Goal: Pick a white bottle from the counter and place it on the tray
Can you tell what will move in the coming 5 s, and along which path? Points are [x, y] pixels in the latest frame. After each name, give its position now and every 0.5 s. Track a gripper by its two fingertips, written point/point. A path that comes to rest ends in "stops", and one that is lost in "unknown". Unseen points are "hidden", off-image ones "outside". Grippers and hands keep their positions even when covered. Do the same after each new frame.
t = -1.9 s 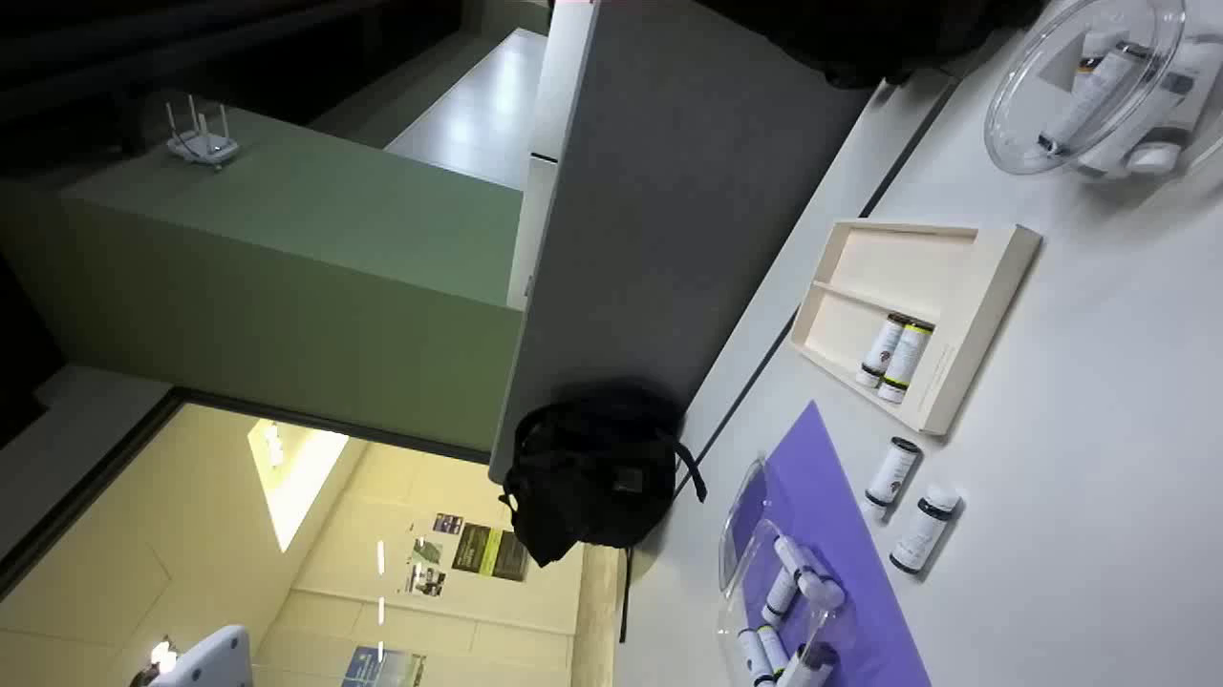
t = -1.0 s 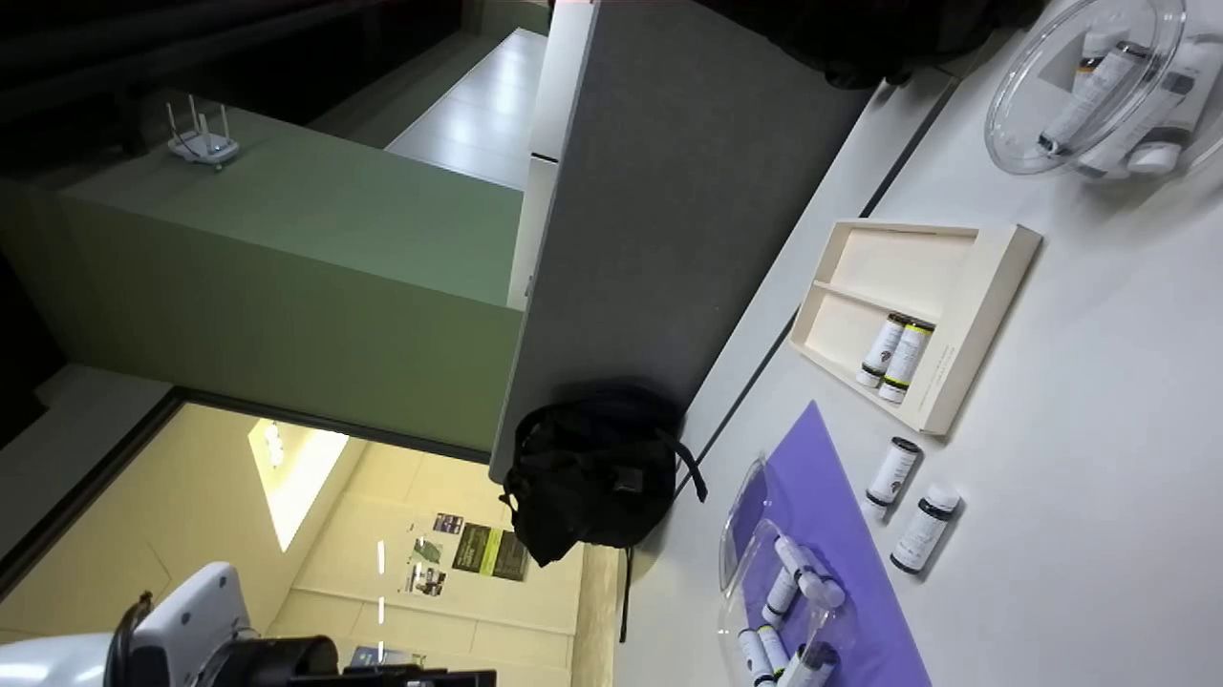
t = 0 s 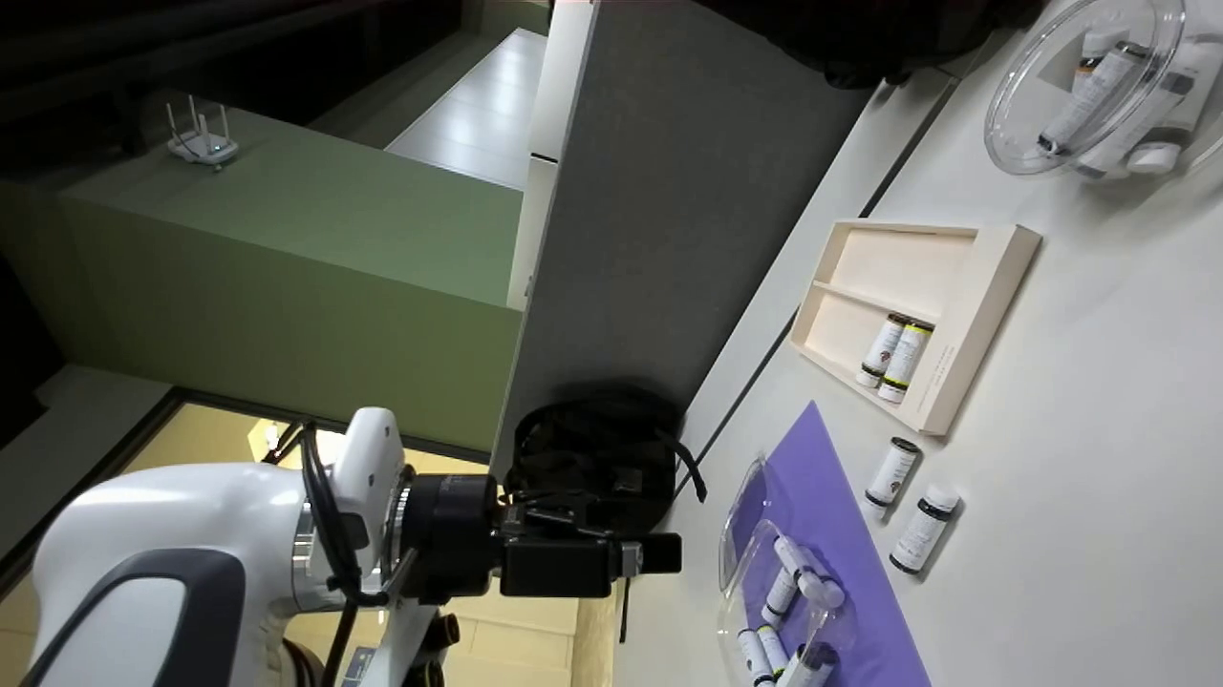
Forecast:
white bottle with dark bands: [925, 529] [925, 529] [925, 529] [925, 529] [925, 529] [925, 526] [901, 473] [867, 401] [861, 408] [827, 443] [819, 386]
gripper: [675, 543]/[644, 512] [770, 523]/[717, 468] [878, 551]/[811, 485] [944, 551]/[871, 483] [971, 549]/[906, 494] [957, 530]/[924, 503] [925, 450]/[894, 440] [893, 372]/[865, 383] [891, 374]/[863, 385] [846, 423]/[824, 440] [834, 365]/[823, 393]

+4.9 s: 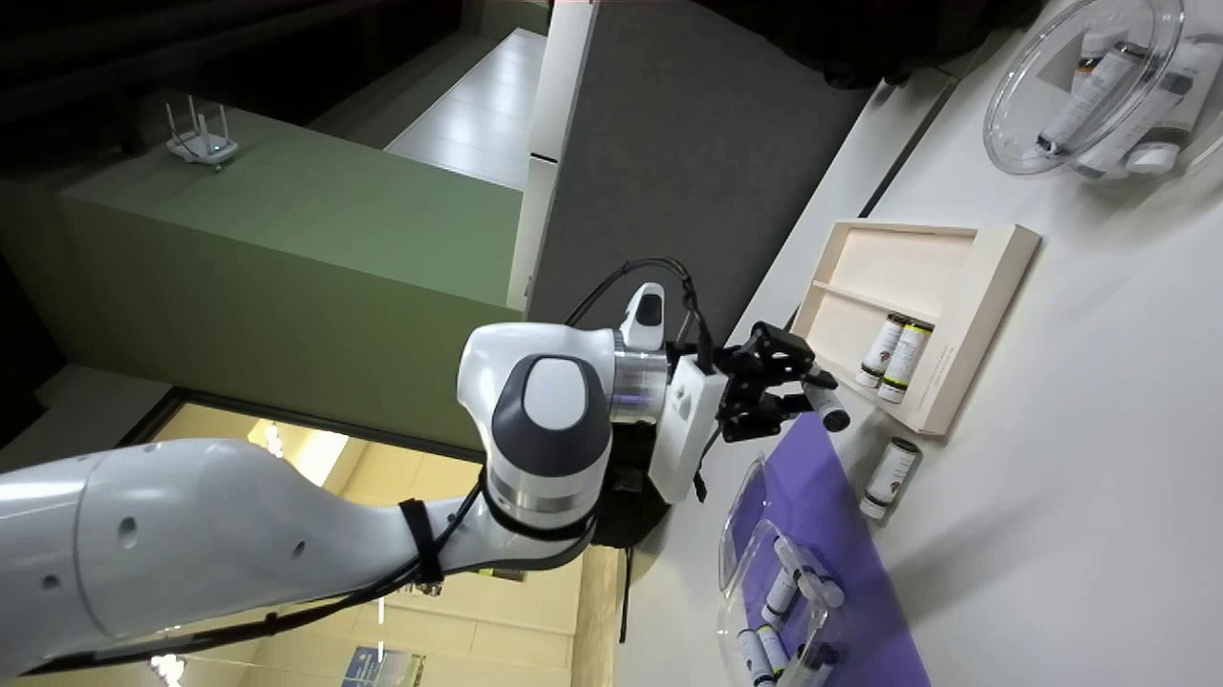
white bottle with dark bands: [818, 393] [826, 345] [826, 345] [820, 320] [814, 294] [820, 273] [828, 278] [835, 280] [833, 301] [797, 346] [777, 367]
gripper: [834, 376]/[821, 403] [835, 326]/[829, 357] [836, 327]/[830, 358] [810, 311]/[813, 342] [815, 287]/[824, 311] [822, 278]/[834, 290] [833, 287]/[843, 294] [839, 288]/[849, 296] [836, 309]/[844, 318] [809, 351]/[815, 360] [773, 385]/[778, 396]

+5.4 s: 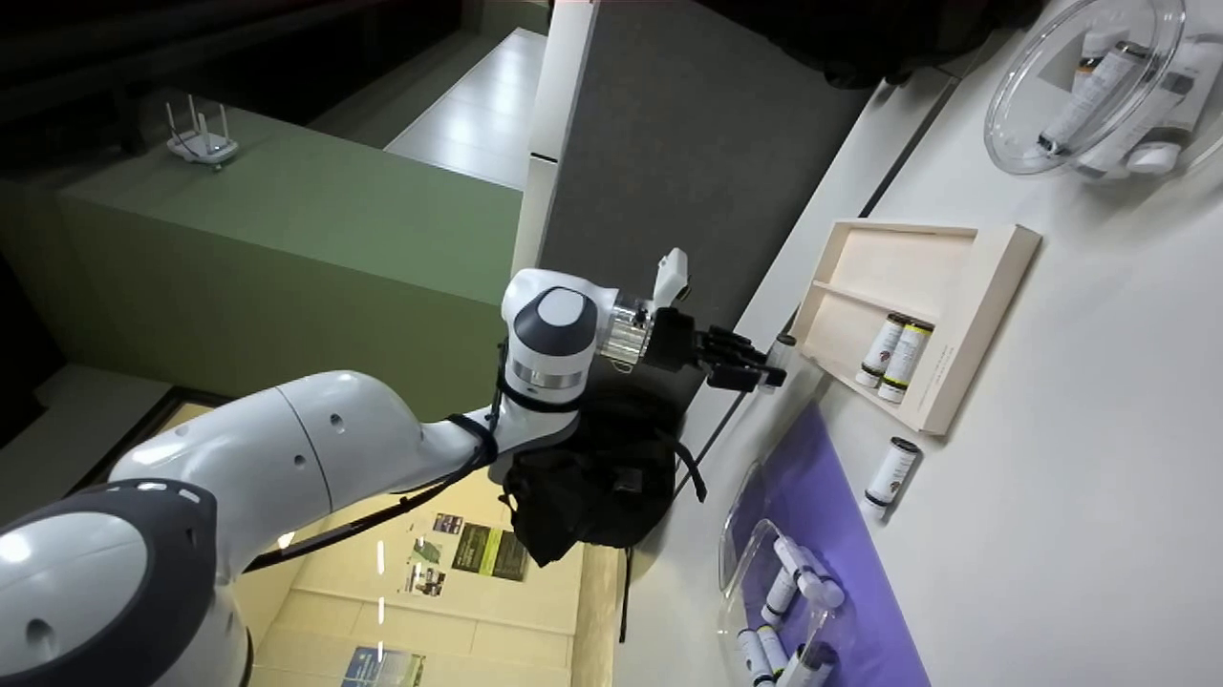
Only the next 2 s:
white bottle with dark bands: [776, 365] [793, 343] [822, 328] [841, 332] [848, 338]
gripper: [780, 368]/[785, 380] [797, 348]/[803, 360] [825, 332]/[832, 346] [845, 336]/[852, 350] [851, 341]/[858, 354]

